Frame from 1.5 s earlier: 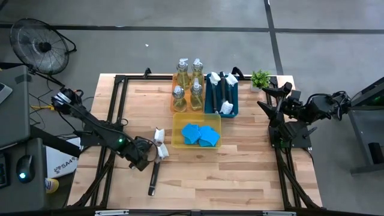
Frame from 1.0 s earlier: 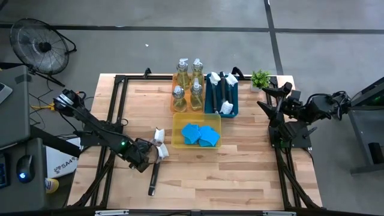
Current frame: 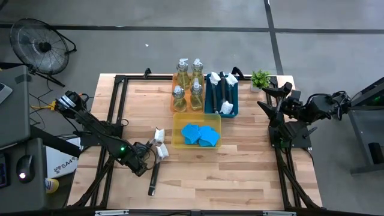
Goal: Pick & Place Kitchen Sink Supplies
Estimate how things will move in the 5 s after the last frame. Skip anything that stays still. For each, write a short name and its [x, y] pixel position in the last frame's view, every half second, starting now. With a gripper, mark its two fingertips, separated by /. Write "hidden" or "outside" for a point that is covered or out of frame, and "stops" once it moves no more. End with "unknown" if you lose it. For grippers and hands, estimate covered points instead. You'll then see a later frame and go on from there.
black-handled white dish brush: [148, 149] [149, 149] [150, 149] [150, 144] [155, 132] [160, 121] [175, 112] [195, 106] [208, 105] [211, 105] [213, 106]
robot's left gripper: [133, 160]/[139, 167] [134, 163]/[136, 166] [134, 163]/[136, 166] [134, 158]/[136, 160] [141, 147]/[144, 150] [149, 136]/[151, 139] [164, 128]/[166, 132] [186, 122]/[188, 126] [201, 124]/[202, 128] [209, 123]/[209, 127] [209, 124]/[210, 128]
robot's right gripper: [257, 102]/[261, 89] [257, 102]/[261, 89] [258, 105]/[259, 95] [258, 110]/[256, 100] [258, 112]/[255, 102] [250, 121]/[248, 111] [237, 124]/[238, 115] [224, 126]/[226, 116] [213, 119]/[214, 110] [213, 121]/[211, 112] [215, 125]/[211, 115]

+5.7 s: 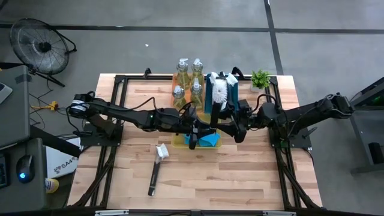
black-handled white dish brush: [217, 108] [217, 109] [217, 109] [216, 102] [220, 90] [221, 83] [215, 86] [214, 86] [215, 87] [213, 89] [212, 91]
robot's left gripper: [213, 126]/[213, 130] [213, 126]/[214, 130] [213, 124]/[214, 130] [204, 121]/[205, 132] [182, 109]/[183, 120] [179, 110]/[181, 121] [177, 111]/[178, 122] stops
robot's right gripper: [214, 124]/[211, 115] [213, 121]/[211, 116] [212, 120]/[211, 116] [211, 114]/[211, 112] [216, 103]/[218, 102] [218, 92]/[220, 92] [212, 97]/[215, 97] [212, 94]/[215, 95] [212, 97]/[216, 98] stops

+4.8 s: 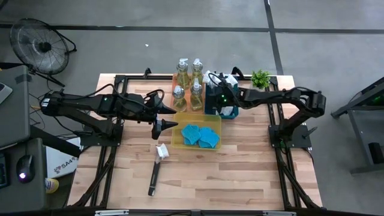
black-handled white dish brush: [157, 168] [157, 168] [157, 168] [157, 168] [157, 168] [157, 168] [157, 168] [158, 168] [160, 169] [162, 168] [174, 157]
robot's left gripper: [176, 112]/[177, 122] [176, 111]/[177, 122] [168, 116]/[172, 125] [156, 130]/[163, 136] [154, 149]/[162, 155] [147, 166]/[157, 170] [151, 171]/[161, 174] [153, 175]/[163, 178] [156, 176]/[161, 178] [156, 177]/[160, 179] [159, 172]/[162, 175]
robot's right gripper: [209, 100]/[216, 100] [214, 98]/[221, 97] [220, 98]/[227, 97] [226, 105]/[231, 101] [229, 108]/[233, 104] [229, 113]/[232, 108] [229, 118]/[232, 112] [229, 120]/[232, 114] stops

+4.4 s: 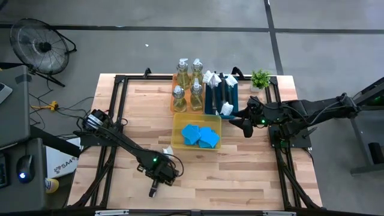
black-handled white dish brush: [160, 170] [172, 160] [183, 149] [192, 138] [199, 129] [202, 125] stops
robot's left gripper: [156, 177]/[160, 179] [158, 173]/[162, 176] [175, 162]/[178, 166] [197, 143]/[198, 148] [206, 132]/[206, 138] stops
robot's right gripper: [229, 121]/[232, 115] [229, 122]/[232, 116] [228, 119]/[231, 113] [224, 124]/[225, 116] [217, 127]/[215, 117] [213, 125]/[212, 115] [210, 132]/[206, 116] [204, 128]/[201, 114] [205, 130]/[199, 116] [204, 130]/[199, 115] [193, 137]/[187, 123]

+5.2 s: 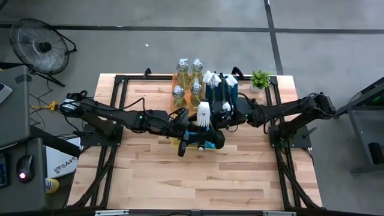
black-handled white dish brush: [202, 125] [202, 125] [202, 125] [202, 124] [204, 117] [210, 104] [219, 94] [222, 89] [220, 90] stops
robot's left gripper: [206, 131]/[206, 137] [206, 131]/[206, 137] [206, 131]/[206, 137] [206, 131]/[206, 137] [205, 125]/[206, 135] [185, 110]/[188, 121] [166, 99]/[170, 109] [162, 102]/[166, 112] [153, 99]/[157, 109] stops
robot's right gripper: [192, 136]/[187, 121] [193, 134]/[189, 123] [196, 131]/[194, 124] [195, 128]/[194, 123] [194, 120]/[193, 116] [203, 106]/[203, 102] [217, 93]/[219, 91] [221, 84]/[225, 82] [217, 88]/[221, 86] [216, 89]/[220, 88] [215, 91]/[221, 89]

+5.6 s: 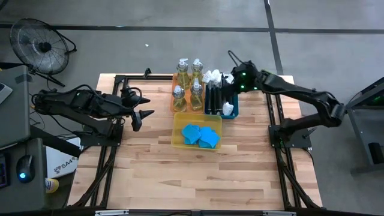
robot's left gripper: [150, 100]/[154, 110] [148, 105]/[151, 114] [149, 115]/[150, 124] [148, 120]/[146, 129] [148, 117]/[147, 126] [148, 113]/[148, 121] [145, 110]/[145, 118] [150, 116]/[151, 122] [150, 116]/[151, 125] [150, 134]/[147, 144] [151, 134]/[147, 144]
robot's right gripper: [218, 90]/[224, 88] [231, 92]/[235, 88] [226, 108]/[228, 104] [236, 114]/[235, 108] [247, 113]/[244, 106] [250, 113]/[247, 107] [245, 116]/[245, 110] [242, 121]/[242, 115] stops

